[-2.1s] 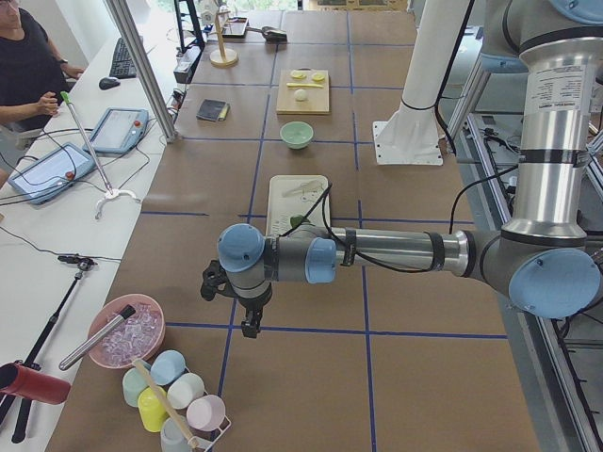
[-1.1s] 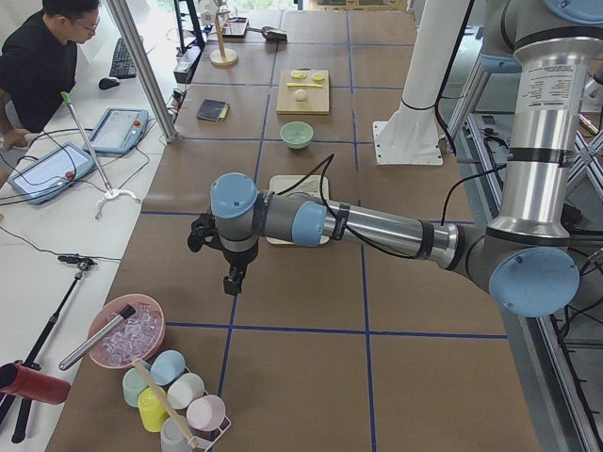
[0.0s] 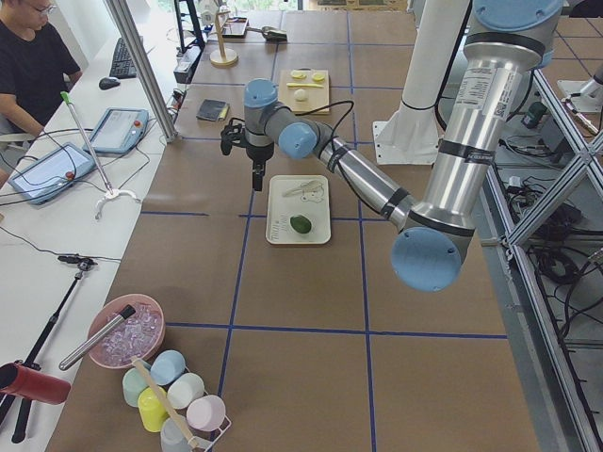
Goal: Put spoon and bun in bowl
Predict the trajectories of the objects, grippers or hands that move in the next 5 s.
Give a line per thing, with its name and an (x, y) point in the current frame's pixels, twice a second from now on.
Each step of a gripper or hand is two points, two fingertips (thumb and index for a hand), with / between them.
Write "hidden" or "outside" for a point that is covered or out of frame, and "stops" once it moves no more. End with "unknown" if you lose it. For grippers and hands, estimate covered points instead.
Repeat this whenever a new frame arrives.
white spoon: (302, 188) (302, 188) (302, 188) (302, 188) (302, 189) (302, 190) (295, 183) (289, 173) (284, 154) (279, 135) (281, 133)
human hand on the right: (74, 80)/(81, 76) outside outside (64, 92)/(63, 100) stops
robot's left gripper: (259, 190)/(262, 167) (281, 185)/(278, 164) (290, 191)/(285, 173) (293, 195)/(289, 180) (298, 197)/(294, 184) (297, 195)/(296, 190) (296, 188)/(295, 185) (281, 180)/(280, 177) (274, 156)/(274, 153) (275, 137)/(274, 134) (279, 131)/(278, 127)
robot's right gripper: (289, 3)/outside (289, 8)/(291, 3) (289, 18)/(291, 13) (291, 25)/(292, 19) (291, 25)/(293, 20) (291, 26)/(293, 20) (292, 31)/(293, 25) (297, 55)/(298, 47) (299, 81)/(300, 72) (300, 92)/(301, 82) (301, 99)/(301, 89)

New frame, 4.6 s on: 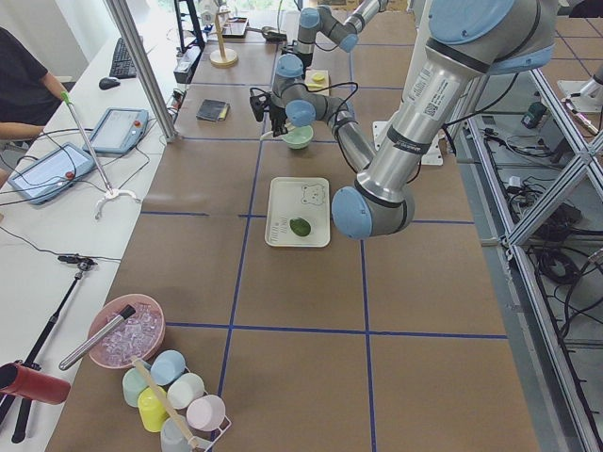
robot's left gripper: (276, 136)/(274, 133) (280, 130)/(279, 127) (281, 133)/(280, 130) (282, 132)/(281, 129) (284, 132)/(282, 126) (283, 135)/(276, 116) (268, 142)/(265, 123) (256, 152)/(257, 133) (242, 166)/(246, 147) (226, 192)/(235, 171) (222, 241)/(236, 217)
robot's right gripper: (300, 94)/(301, 83) (301, 100)/(301, 89) (299, 97)/(299, 93) (296, 92)/(296, 90) (294, 89)/(294, 87) (290, 89)/(290, 88) (284, 97)/(284, 96) (289, 117)/(289, 116) (291, 123)/(292, 118) (292, 122)/(293, 113) (286, 100)/(288, 89)

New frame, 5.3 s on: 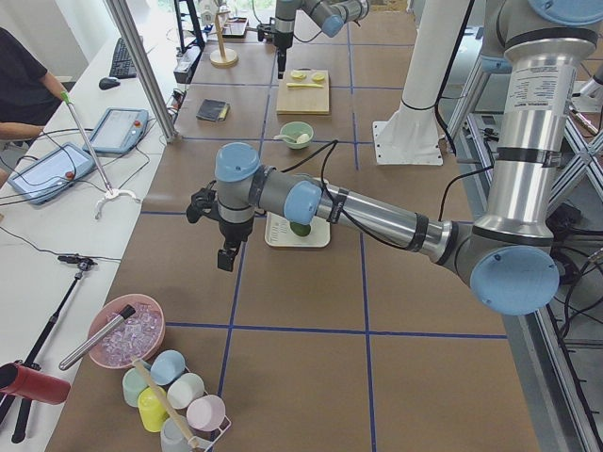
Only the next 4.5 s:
human hand on the left: (43, 127)/(41, 134) (43, 127)/(41, 134) (43, 127)/(41, 134) (43, 127)/(41, 134) (43, 127)/(41, 134) (44, 125)/(42, 132) (50, 109)/(54, 117) (57, 96)/(65, 105) (64, 93)/(74, 106) (68, 91)/(79, 106)
robot's left gripper: (229, 271)/(243, 243) (247, 304)/(257, 273) (265, 319)/(272, 286) (268, 323)/(274, 290) stops
robot's right gripper: (280, 77)/(280, 67) (278, 40)/(275, 31) (287, 18)/(284, 10) (296, 7)/outside (302, 5)/outside stops

